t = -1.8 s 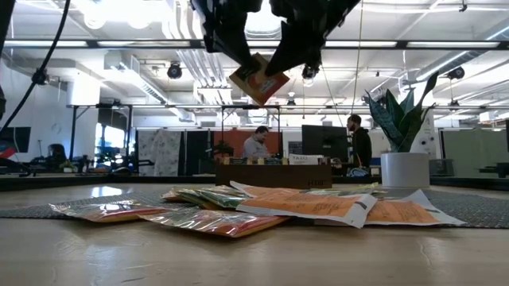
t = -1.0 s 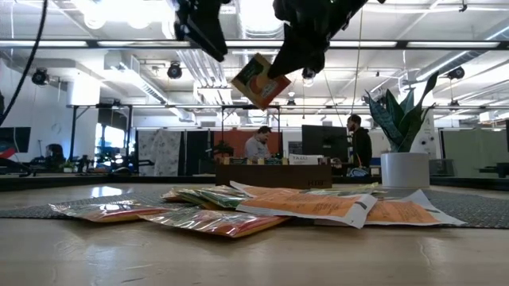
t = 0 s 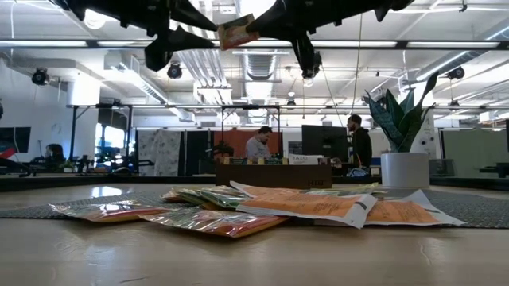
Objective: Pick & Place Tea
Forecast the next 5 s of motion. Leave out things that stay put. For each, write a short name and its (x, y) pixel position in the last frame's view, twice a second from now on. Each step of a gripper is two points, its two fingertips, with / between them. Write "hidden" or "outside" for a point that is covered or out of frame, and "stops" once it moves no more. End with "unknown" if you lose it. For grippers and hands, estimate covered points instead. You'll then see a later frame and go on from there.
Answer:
yellow and red tea packet: (238, 32) (237, 38) (237, 45) (236, 52) (250, 71) (249, 79) (248, 81) (213, 159) (199, 190) (201, 189) (205, 188)
robot's left gripper: (213, 45)/(217, 31) (226, 44)/(229, 31) (228, 40)/(228, 39) (224, 51)/(224, 51) (237, 69)/(237, 69) (237, 78)/(237, 78) (236, 78)/(236, 78) (212, 95)/(215, 93) (194, 119)/(199, 115) (194, 154)/(200, 149) (196, 189)/(203, 186)
robot's right gripper: (246, 32)/(246, 32) (246, 33)/(246, 33) (247, 34)/(247, 35) (259, 39)/(262, 48) (258, 44)/(260, 52) (251, 59)/(252, 65) (252, 64)/(252, 64) (250, 69)/(250, 69) (244, 84)/(244, 84) (239, 106)/(239, 106) (239, 123)/(239, 123)

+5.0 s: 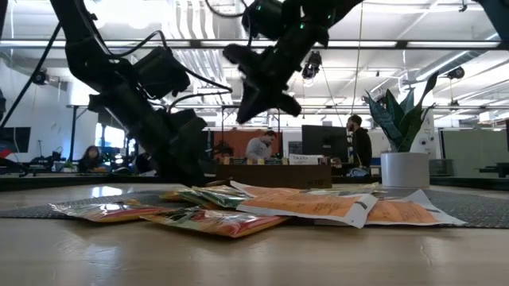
yellow and red tea packet: (205, 188) (208, 185) (209, 184) (210, 183) (212, 180) (209, 168) (206, 142) (203, 117) (203, 108) (218, 124) (212, 113)
robot's left gripper: (196, 189)/(203, 186) (193, 193)/(199, 190) (185, 200)/(191, 197) (188, 198)/(194, 195) (194, 188)/(200, 184) (181, 117)/(186, 108) (184, 101)/(185, 90) (196, 105)/(196, 97) (196, 118)/(195, 111) (198, 107)/(197, 99) (202, 114)/(200, 106)
robot's right gripper: (239, 123)/(239, 123) (234, 172)/(238, 174) (218, 169)/(231, 179) (218, 172)/(227, 180) (219, 171)/(219, 172) (217, 150)/(217, 150) (213, 118)/(213, 118) (214, 107)/(214, 107) (215, 99)/(215, 99) (229, 113)/(229, 113) (222, 103)/(222, 103)

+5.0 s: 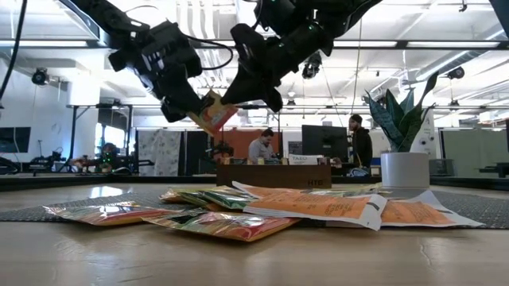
yellow and red tea packet: (212, 113) (214, 114) (224, 123) (227, 139) (229, 154) (231, 156) (231, 169) (232, 171) stops
robot's left gripper: (202, 114)/(200, 106) (206, 105)/(206, 105) (218, 113)/(218, 113) (236, 132)/(236, 132) (227, 149)/(227, 149) (229, 146)/(229, 146) (234, 156)/(234, 156) (236, 155)/(235, 156) (239, 136)/(239, 137) (253, 102)/(253, 100) (232, 99)/(234, 96)
robot's right gripper: (222, 103)/(222, 103) (227, 109)/(227, 109) (261, 102)/(267, 106) (288, 83)/(294, 87) (297, 96)/(302, 98) (298, 97)/(301, 99) (296, 96)/(300, 98) (296, 97)/(300, 99) (296, 96)/(300, 98) (298, 95)/(301, 97) (305, 96)/(308, 98)

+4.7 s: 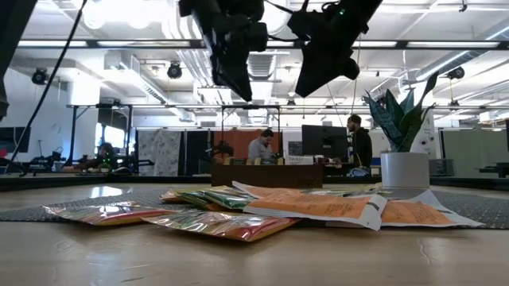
robot's left gripper: (246, 99)/(247, 96) (225, 101)/(227, 97) (229, 100)/(233, 95) (218, 103)/(220, 100) (208, 105)/(208, 103) (193, 123)/(193, 121) (246, 98)/(251, 93) (247, 98)/(253, 92) (242, 107)/(248, 102) (235, 145)/(242, 139) (240, 177)/(248, 171)
robot's right gripper: (298, 94)/(301, 96) (319, 102)/(321, 104) (338, 105)/(341, 108) (317, 104)/(322, 108) (306, 91)/(312, 96) (303, 93)/(309, 99) (329, 118)/(331, 123) (318, 109)/(320, 113) (317, 122)/(319, 125) (312, 166)/(314, 168) (299, 169)/(302, 172)

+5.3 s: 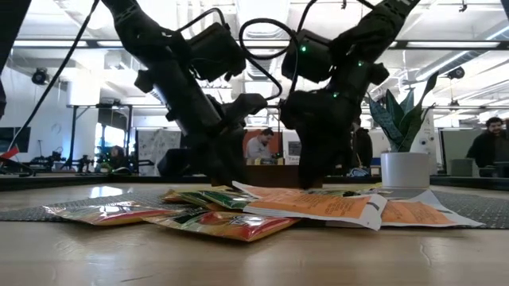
orange and white tea packet: (279, 191) (279, 190) (279, 188) (280, 183) (281, 178) (273, 122) (258, 33) (269, 21) hidden hidden hidden
robot's left gripper: (239, 192)/(247, 187) (260, 176)/(267, 170) (242, 189)/(250, 184) (250, 194)/(260, 186) (269, 179)/(270, 178) (263, 125)/(263, 124) (239, 32)/(239, 32) (252, 18)/(252, 18) outside outside outside
robot's right gripper: (300, 186)/(303, 189) (302, 195)/(305, 197) (302, 195)/(305, 197) (302, 195)/(305, 197) (298, 187)/(301, 189) (290, 104)/(292, 107) (319, 23)/(320, 29) (308, 28)/(308, 35) (295, 4)/(294, 20) outside/(301, 10) outside/(303, 5)

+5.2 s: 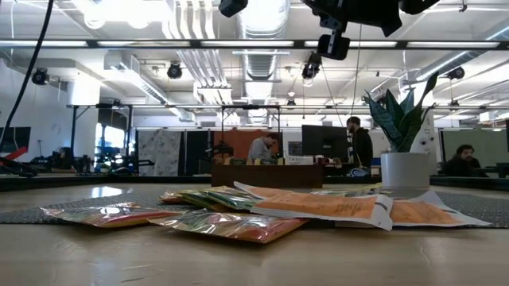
orange and white tea packet: hidden hidden (296, 5) (284, 35) (289, 49) (289, 30) (283, 20) (285, 28) (287, 37) (287, 44) (286, 47)
robot's left gripper: outside outside outside/(271, 7) (259, 25)/(267, 19) (248, 46)/(256, 41) (246, 48)/(250, 37) (266, 39)/(268, 26) (267, 45)/(270, 33) (263, 49)/(267, 38) (267, 41)/(270, 29) (266, 49)/(270, 38)
robot's right gripper: outside outside (295, 14)/(295, 14) (291, 29)/(291, 29) (295, 41)/(295, 41) (296, 22)/(296, 22) (290, 14)/(290, 14) (289, 15)/(289, 15) (294, 41)/(294, 41) (292, 31)/(292, 31) (292, 34)/(292, 34)

